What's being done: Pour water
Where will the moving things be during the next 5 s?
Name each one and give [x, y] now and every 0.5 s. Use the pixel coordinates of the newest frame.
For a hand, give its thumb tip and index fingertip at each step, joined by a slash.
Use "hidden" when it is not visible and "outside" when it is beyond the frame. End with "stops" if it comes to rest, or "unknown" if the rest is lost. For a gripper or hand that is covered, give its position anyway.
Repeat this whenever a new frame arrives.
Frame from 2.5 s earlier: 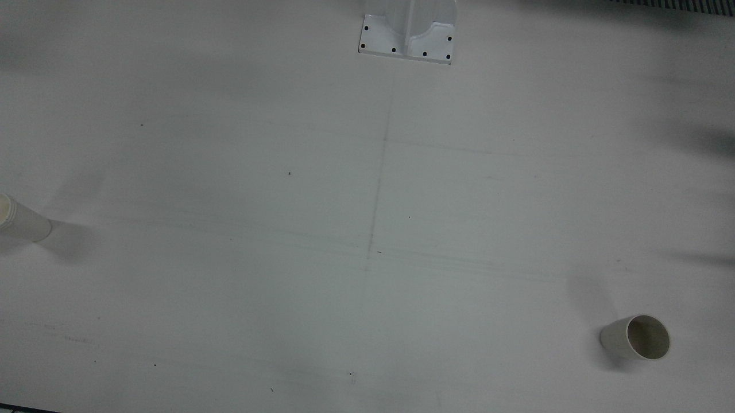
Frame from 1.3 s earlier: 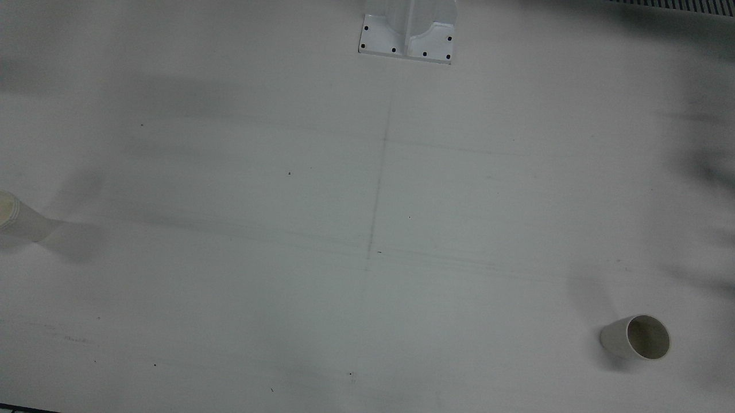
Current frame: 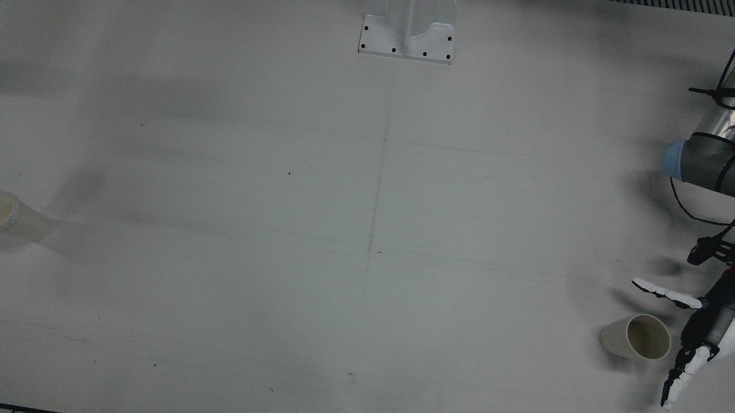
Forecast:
grey-beige paper cup: [635, 338] [635, 338] [631, 336] [630, 339] [629, 341] [628, 338] [630, 335] [638, 334] [649, 334] [660, 335] [674, 332]
right robot hand: [633, 280]/[664, 405] [621, 281]/[646, 400] [607, 294]/[620, 380] [601, 304]/[613, 365] [598, 307]/[614, 356] [597, 299]/[613, 353] [601, 287]/[614, 352] [610, 280]/[623, 352] [619, 281]/[634, 352] [629, 282]/[646, 353] [641, 279]/[662, 350]

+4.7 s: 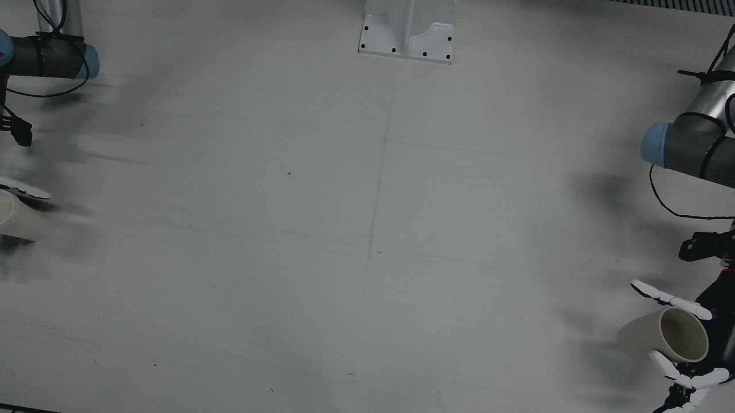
grey-beige paper cup: [664, 335] [680, 330] [643, 317] [577, 299] [514, 282] [478, 270] [449, 261] [504, 279] [560, 297] [616, 303] [672, 300]
white paper cup: [13, 217] [9, 205] [14, 187] [24, 164] [54, 151] [225, 197] [381, 240] hidden hidden hidden hidden
left robot hand: [51, 197]/[0, 243] [33, 196]/[8, 229] [43, 185]/[18, 216] [69, 168]/[29, 203] [109, 158]/[59, 196] [245, 187]/[225, 231] [369, 213]/[377, 264] outside outside outside outside
right robot hand: [632, 282]/[650, 353] [646, 277]/[668, 348] [614, 265]/[629, 333] [556, 249]/[559, 313] [501, 234]/[492, 293] [467, 222]/[454, 280] [441, 212]/[423, 270] [491, 229]/[482, 291] [541, 245]/[540, 311] [593, 251]/[600, 318] [646, 248]/[660, 315]

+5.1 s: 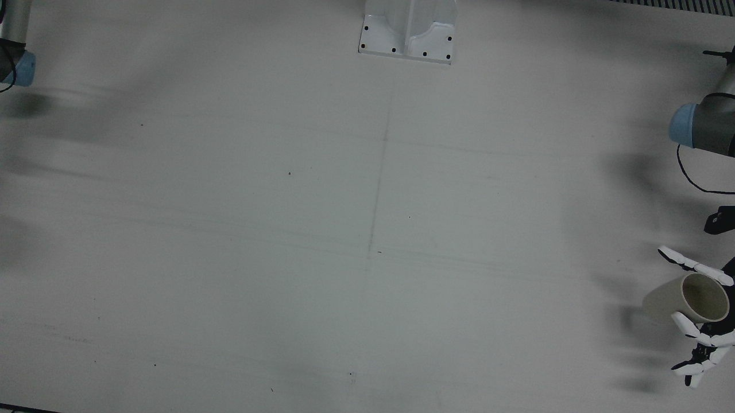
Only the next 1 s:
grey-beige paper cup: [686, 299] [698, 298] [703, 299]
right robot hand: [659, 248]/[674, 314] [671, 247]/[687, 313] [675, 251]/[697, 319]

